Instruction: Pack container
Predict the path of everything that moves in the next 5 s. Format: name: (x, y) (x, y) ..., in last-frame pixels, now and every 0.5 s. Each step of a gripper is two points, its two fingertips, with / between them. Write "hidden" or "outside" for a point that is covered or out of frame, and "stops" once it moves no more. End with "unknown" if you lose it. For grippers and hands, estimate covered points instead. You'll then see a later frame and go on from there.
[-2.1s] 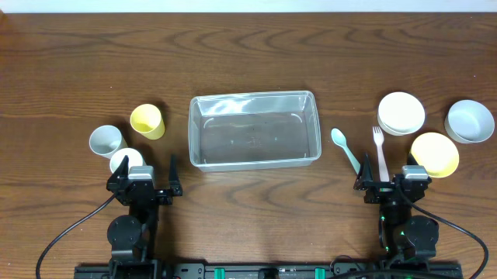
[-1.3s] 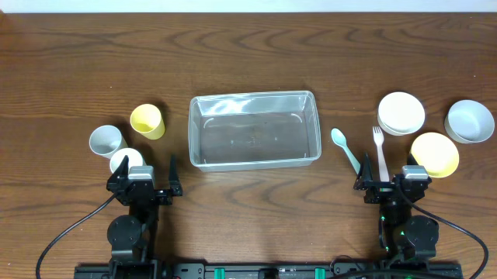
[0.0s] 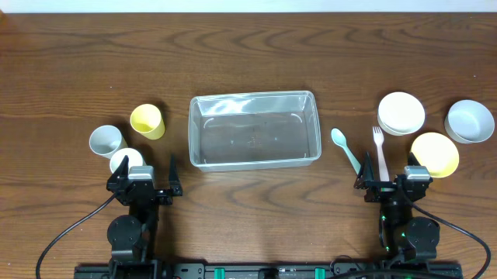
yellow cup: (148, 122) (148, 122) (148, 122) (148, 122) (148, 122) (147, 121) (147, 121) (147, 120) (168, 106) (215, 121) (214, 123)
robot's left gripper: (131, 159)/(172, 159) (135, 166)/(173, 162) (119, 138)/(161, 128) (124, 102)/(165, 94) (144, 115)/(179, 109) (150, 129)/(179, 123) (162, 127)/(168, 126) (164, 126)/(165, 126) (191, 101)/(192, 101) (231, 123)/(231, 124) (229, 126)/(230, 126)
robot's right gripper: (364, 152)/(406, 152) (350, 158)/(387, 154) (349, 135)/(388, 136) (348, 126)/(387, 130) (346, 132)/(384, 137) (346, 133)/(384, 138) (346, 133)/(384, 138) (346, 133)/(384, 138) (348, 134)/(386, 138) stops

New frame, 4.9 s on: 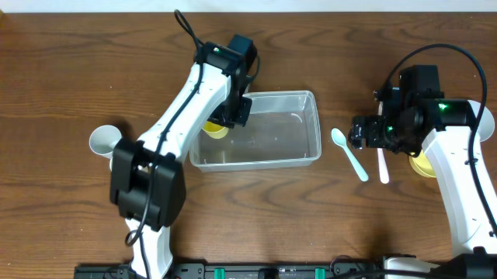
robot's left gripper: (230, 125)/(231, 125) (223, 121)/(223, 121) (215, 119)/(230, 123) (186, 91)/(215, 95) (78, 121)/(111, 102) (104, 145)/(132, 129) (116, 144)/(132, 135) (123, 139)/(124, 139) (125, 125)/(126, 124) (206, 97)/(207, 97) (254, 114)/(255, 114)

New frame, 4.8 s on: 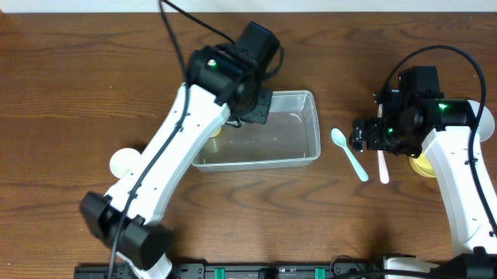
robot's left gripper: (250, 108)/(251, 108) (255, 121)/(256, 121) (248, 116)/(249, 116) (245, 113)/(254, 116) (234, 105)/(255, 113) (118, 105)/(149, 96) (126, 150)/(152, 138) (140, 171)/(163, 160) (148, 169)/(154, 166) stops

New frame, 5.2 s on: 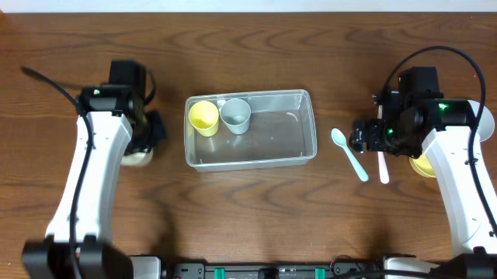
white cup: (135, 150) (169, 147) (201, 145) (207, 144) (205, 150) stops
robot's left gripper: (152, 139)/(153, 139) (207, 131)/(208, 131) (219, 142)/(219, 142) (224, 141)/(224, 141) (223, 150)/(223, 150) (216, 148)/(231, 151) (205, 117)/(229, 121) (125, 113)/(152, 105) (133, 122)/(158, 114) stops
robot's right gripper: (350, 141)/(389, 145) (350, 141)/(389, 144) (350, 141)/(389, 144) (350, 141)/(389, 145) (350, 141)/(389, 145) (350, 141)/(389, 145) (350, 142)/(389, 145) (378, 86)/(425, 91) (371, 103)/(410, 105) (367, 116)/(396, 118) (378, 117)/(384, 118)

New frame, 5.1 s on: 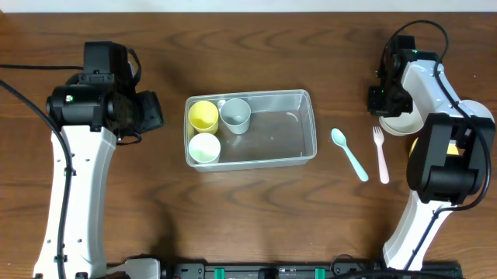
white bowl: (401, 114) (403, 106) (349, 91) hidden hidden (278, 138) (279, 138) (279, 138) (280, 136) (284, 132) (286, 130)
robot's right gripper: (379, 117)/(383, 118) (383, 114)/(383, 114) (328, 79)/(328, 79) (276, 118)/(276, 118) (274, 133)/(276, 132) (269, 137)/(282, 128) (278, 138)/(278, 138) (283, 139)/(283, 139) (292, 131)/(292, 131) (293, 123)/(293, 122) (291, 124)/(297, 122)

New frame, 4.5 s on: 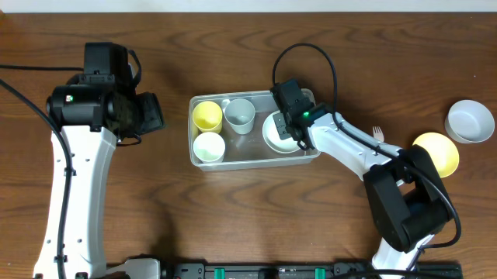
yellow bowl: (434, 155) (434, 155) (434, 155) (434, 155) (434, 155) (431, 158) (429, 160) (389, 106) (309, 106) (287, 123) (285, 127)
robot's right gripper: (293, 123)/(293, 122) (291, 124)/(297, 122) (356, 83)/(384, 86) (423, 121)/(451, 136) (403, 142)/(428, 154) (408, 150)/(416, 154) (411, 154)/(411, 154) (372, 99)/(372, 99) (280, 117)/(280, 117) (273, 133)/(277, 130) (273, 132)/(286, 124)

